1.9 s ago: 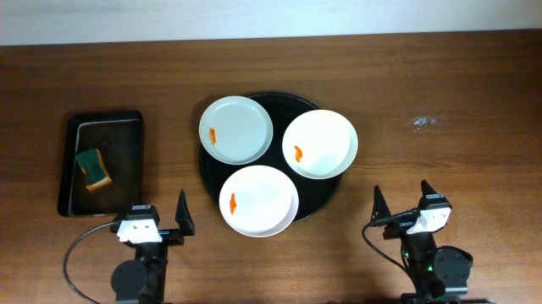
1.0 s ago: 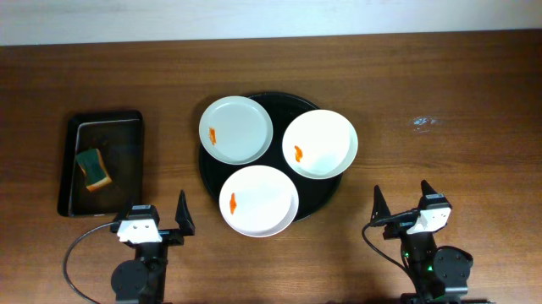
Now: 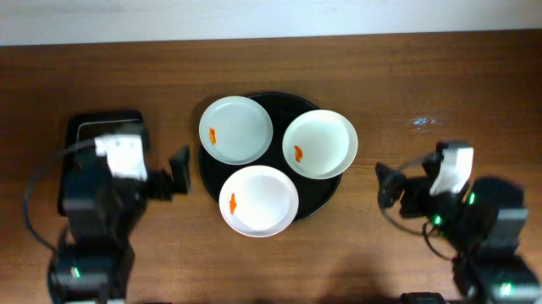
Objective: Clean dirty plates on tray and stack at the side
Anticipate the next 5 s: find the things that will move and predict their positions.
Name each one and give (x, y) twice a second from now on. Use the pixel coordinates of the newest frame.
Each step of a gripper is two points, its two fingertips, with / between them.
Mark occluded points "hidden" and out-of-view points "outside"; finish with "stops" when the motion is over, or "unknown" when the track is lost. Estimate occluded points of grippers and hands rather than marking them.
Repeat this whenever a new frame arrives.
green and yellow sponge: hidden hidden (96, 171) (100, 169) (108, 169) (113, 167) (122, 163) (124, 168) (172, 130) (213, 124) (222, 128)
black rectangular basin: (102, 163) (101, 163) (101, 162) (104, 159) (114, 159) (117, 159) (120, 162) stops
robot's left gripper: (134, 143)/(184, 144) (80, 161)/(119, 140) (73, 176)/(93, 166) (95, 170)/(95, 170) (93, 163)/(113, 155) (112, 169)/(112, 169) (112, 167)/(126, 161) (123, 170)/(123, 170) (157, 132)/(157, 132) (216, 123)/(216, 123) (217, 130)/(217, 130)
robot's right gripper: (379, 165)/(422, 161) (345, 135)/(379, 133) (322, 147)/(359, 140) (324, 147)/(357, 141) (324, 149)/(357, 143) (324, 149)/(357, 143) (324, 149)/(357, 143) (324, 148)/(357, 142) (299, 129)/(324, 125) (259, 131)/(275, 128) (264, 124)/(274, 123)

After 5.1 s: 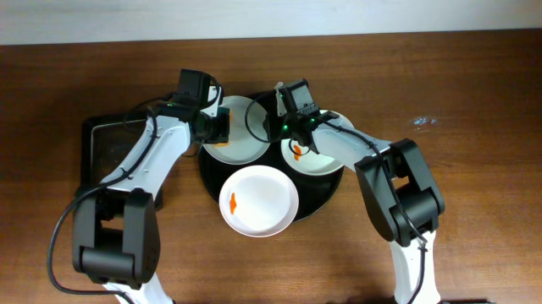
green and yellow sponge: (222, 128) (226, 134) (223, 139) (219, 137) (221, 136) (218, 139) stops
light grey plate: (236, 130) (237, 131) (237, 131) (244, 131) (262, 126) (277, 123) (280, 102) (282, 108) (342, 109) (428, 105) (434, 129)
robot's left gripper: (218, 130)/(218, 130) (226, 139)/(226, 139) (211, 143)/(211, 143) (207, 138)/(207, 138) (213, 136)/(216, 135) (211, 136)/(224, 133) (199, 137)/(215, 134) (199, 137)/(215, 134) (205, 130)/(221, 128) (215, 126)/(234, 126) (215, 127)/(234, 126)
robot's right gripper: (264, 126)/(273, 125) (268, 126)/(269, 126) (269, 126)/(269, 126) (272, 130)/(272, 130) (301, 108)/(302, 108) (299, 97)/(299, 97) (300, 89)/(300, 89) (298, 89)/(298, 89) (395, 83)/(395, 83) (469, 138)/(469, 138) (452, 128)/(470, 143)

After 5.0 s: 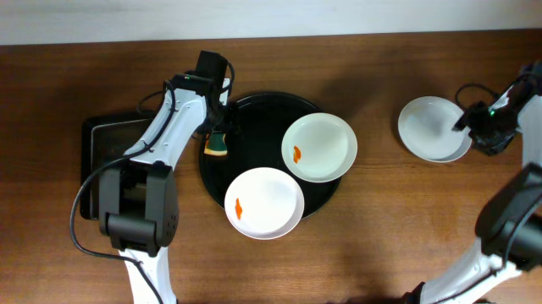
green and yellow sponge: (217, 140) (220, 142) (219, 141) (189, 153) (159, 164) (141, 173) (141, 174) (142, 173) (139, 177) stops
robot's left gripper: (215, 127)/(234, 126) (213, 137)/(230, 139) (216, 136)/(216, 136) (121, 152)/(121, 152) (136, 170)/(147, 165) (136, 165)/(144, 162) (124, 163)/(142, 156) (135, 173)/(141, 170) (118, 170)/(140, 162) (134, 169)/(134, 169) (125, 171)/(142, 165)
robot's right gripper: (452, 128)/(470, 143) (386, 102)/(409, 111) stops

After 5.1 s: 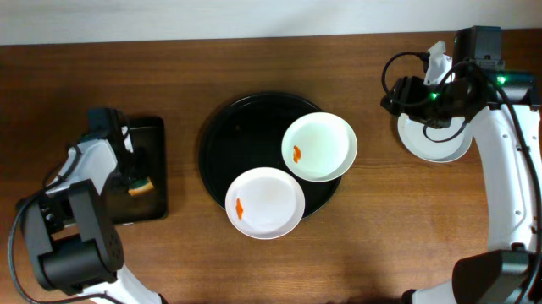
green and yellow sponge: (139, 180) (138, 176) (136, 170) (134, 164) (137, 170) (137, 173) (137, 173) (137, 174) (137, 174) (137, 174) (171, 147)
robot's left gripper: (130, 177)/(143, 172) (119, 172)/(143, 163) (135, 179)/(139, 177) (129, 161)/(129, 161) (128, 171)/(145, 166) (122, 171)/(138, 165) (122, 173)/(133, 167) (128, 168)/(128, 168) (130, 170)/(130, 170) (128, 165)/(128, 165) (142, 125)/(142, 125)
robot's right gripper: (382, 103)/(405, 111) (382, 103)/(405, 111) (382, 103)/(405, 111) (382, 103)/(405, 111) (382, 103)/(405, 111) (382, 103)/(405, 111) (382, 104)/(405, 112) (382, 104)/(405, 112) (382, 105)/(405, 112) (382, 105)/(405, 113) (355, 123)/(379, 126)

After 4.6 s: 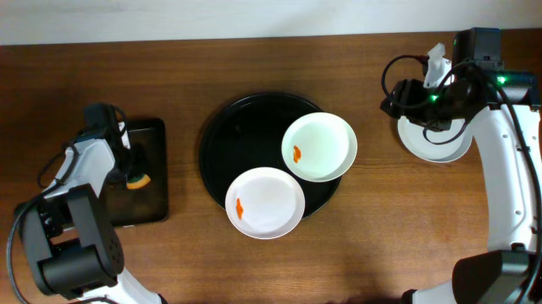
green and yellow sponge: (137, 174) (184, 138) (230, 104) (270, 115) (291, 133) (273, 131) (251, 129) (241, 134) stops
cream plate: (319, 148) (319, 148) (318, 147) (305, 135) (300, 136) (301, 136) (309, 135) hidden (322, 101) stops
robot's left gripper: (133, 170)/(133, 170) (170, 112)/(170, 112) (229, 106)/(229, 106) (274, 118)/(274, 118) (295, 135)/(295, 135) (271, 127)/(271, 127) (248, 116)/(248, 116) (244, 134)/(244, 134) (239, 133)/(239, 133) stops
robot's right gripper: (382, 107)/(405, 115) (355, 128)/(373, 130) (352, 142)/(352, 142) (335, 144)/(335, 144) (334, 143)/(335, 143) (332, 144)/(332, 144) (342, 139)/(343, 139) (352, 111)/(352, 111) (351, 100)/(351, 100) stops

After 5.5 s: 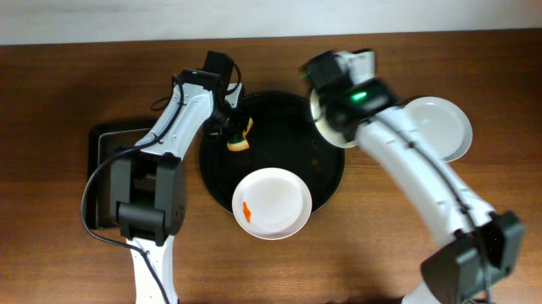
green and yellow sponge: (239, 136) (239, 131) (234, 129) (206, 138) (152, 168) (133, 183) (135, 185) stops
cream plate: (343, 112) (428, 107) (437, 124) stops
pinkish white plate: (272, 203) (272, 203) (272, 203) (272, 203) (272, 203) (272, 203) (272, 203) (276, 193) (283, 176) (288, 173) (290, 177)
robot's left gripper: (240, 132)/(240, 132) (239, 127)/(239, 127) (239, 126)/(239, 126) (168, 121)/(168, 121) (117, 168)/(117, 168) (121, 186)/(136, 179) (127, 183)/(133, 181) stops
robot's right gripper: (377, 101)/(377, 101) (490, 131)/(490, 131) (465, 133)/(477, 145) (410, 105)/(431, 112) (323, 145)/(343, 142) (320, 159)/(342, 156) (303, 204)/(324, 202) (317, 205)/(317, 205) (317, 153)/(317, 153) (310, 154)/(331, 147) (315, 162)/(323, 157)

